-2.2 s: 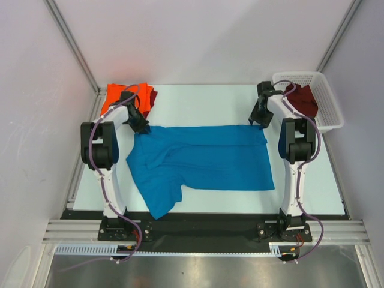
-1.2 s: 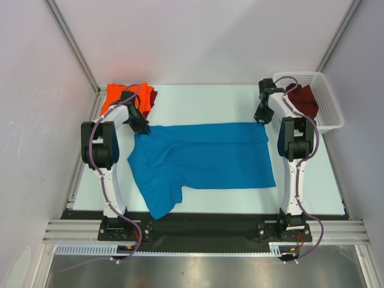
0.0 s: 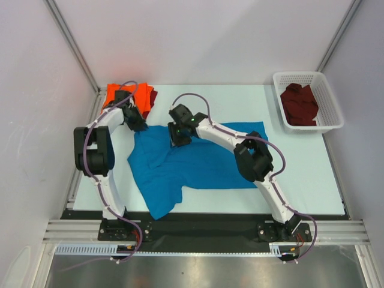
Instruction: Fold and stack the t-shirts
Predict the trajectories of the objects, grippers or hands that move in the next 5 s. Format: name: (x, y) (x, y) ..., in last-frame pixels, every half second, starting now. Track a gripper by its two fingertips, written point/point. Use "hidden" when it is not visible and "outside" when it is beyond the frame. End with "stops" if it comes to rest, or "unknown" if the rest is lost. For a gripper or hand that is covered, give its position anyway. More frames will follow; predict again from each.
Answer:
robot's left gripper: (145, 129)/(148, 127) (144, 134)/(146, 133) (144, 134)/(146, 133) (144, 134)/(146, 133) (144, 134)/(146, 133) (144, 134)/(146, 133) (142, 134)/(144, 133) (142, 134)/(144, 133) (138, 128)/(141, 126) (138, 153)/(142, 151) (147, 189)/(151, 186)
robot's right gripper: (172, 146)/(178, 145) (176, 151)/(180, 150) (173, 153)/(178, 152) (170, 152)/(174, 151) (171, 154)/(175, 153) (173, 153)/(173, 153) (178, 156)/(178, 156) (180, 160)/(186, 159) (218, 129)/(226, 130) (244, 124)/(252, 126) (241, 124)/(253, 125)

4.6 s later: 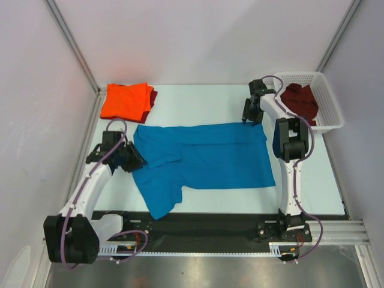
robot's left gripper: (142, 166)/(146, 163) (149, 199)/(152, 196) (150, 204)/(154, 201) (152, 202)/(157, 198) (155, 178)/(160, 174) (147, 192)/(150, 189) (145, 197)/(149, 194) (143, 194)/(147, 190) (143, 193)/(147, 189) (143, 196)/(147, 192) (146, 195)/(149, 192)
robot's right gripper: (246, 123)/(253, 125) (234, 127)/(247, 128) (230, 163)/(242, 163) (230, 162)/(242, 162) (231, 165)/(242, 165) (230, 167)/(241, 167) (230, 168)/(242, 168) stops

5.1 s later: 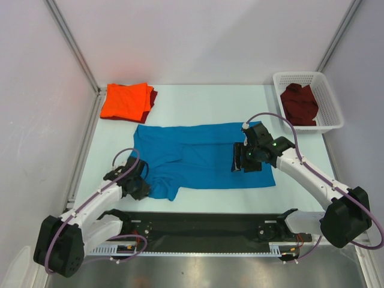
blue t-shirt: (197, 158) (197, 158) (197, 158) (197, 158) (197, 158) (197, 158) (197, 159) (198, 157) (199, 153) (199, 149) (199, 148)
robot's left gripper: (147, 194)/(148, 193) (146, 196)/(146, 196) (146, 189)/(146, 189) (146, 187)/(146, 187) (145, 184)/(145, 184) (142, 185)/(142, 185) (137, 185)/(137, 185) (135, 180)/(135, 180) (147, 154)/(147, 154) (151, 131)/(151, 131) (145, 126)/(145, 126)
robot's right gripper: (232, 170)/(244, 170) (239, 172)/(250, 174) (260, 173)/(269, 179) (271, 178)/(278, 184) (272, 181)/(276, 186) (273, 185)/(273, 185) (274, 184)/(274, 184) (275, 184)/(275, 184) (277, 169)/(277, 169) (273, 160)/(273, 160) (271, 157)/(271, 157)

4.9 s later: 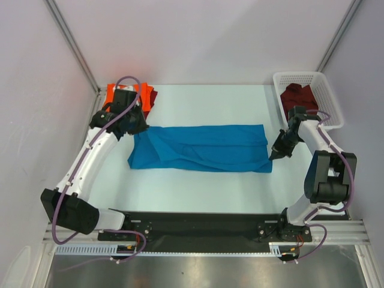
blue t-shirt: (199, 148) (200, 147) (200, 155) (200, 160) (200, 157) (200, 152) (200, 148) stops
robot's left gripper: (146, 127)/(146, 127) (137, 132)/(137, 132) (128, 165)/(128, 165) (130, 178)/(130, 178) (130, 176)/(130, 176) (141, 141)/(141, 141) (145, 125)/(145, 125) (149, 121)/(149, 121) (151, 120)/(151, 120) (153, 120)/(153, 120) (137, 114)/(151, 110)
robot's right gripper: (271, 159)/(271, 159) (273, 161)/(273, 161) (272, 180)/(272, 180) (276, 188)/(276, 188) (276, 186)/(276, 186) (273, 156)/(273, 156) (271, 148)/(271, 148) (269, 145)/(269, 145) (268, 143)/(268, 143) (265, 139)/(271, 141) (261, 142)/(271, 144)

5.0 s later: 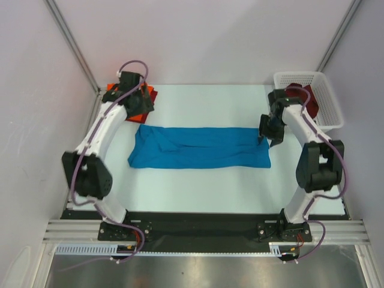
robot's left gripper: (135, 115)/(150, 110) (128, 164)/(139, 155) (132, 171)/(142, 159) (131, 173)/(140, 163) (133, 166)/(137, 160) (135, 163)/(135, 163) (135, 163)/(135, 163) (133, 161)/(133, 161) (126, 164)/(133, 158) (126, 158)/(133, 152) (147, 151)/(154, 145)
robot's right gripper: (261, 143)/(271, 146) (263, 165)/(273, 171) (264, 160)/(272, 168) (263, 159)/(272, 167) (264, 160)/(271, 167) (265, 165)/(272, 172) (267, 166)/(269, 167) (271, 171)/(271, 171) (273, 156)/(277, 158) (264, 150)/(267, 151) (266, 146)/(270, 148)

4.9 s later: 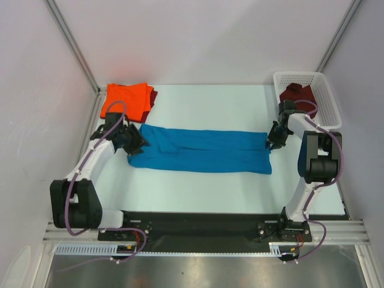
robot's left gripper: (143, 151)/(150, 145) (158, 148)/(165, 142) (160, 150)/(165, 145) (164, 146)/(164, 146) (176, 136)/(176, 136) (183, 132)/(183, 132) (174, 134)/(183, 129) (178, 129)/(181, 127) (180, 137)/(180, 137) (185, 136)/(185, 136) (189, 136)/(191, 135)
robot's right gripper: (267, 147)/(270, 148) (262, 139)/(267, 141) (270, 148)/(275, 150) (273, 147)/(278, 149) (272, 148)/(277, 150) (272, 148)/(277, 150) (271, 149)/(276, 151) (265, 150)/(270, 152) stops

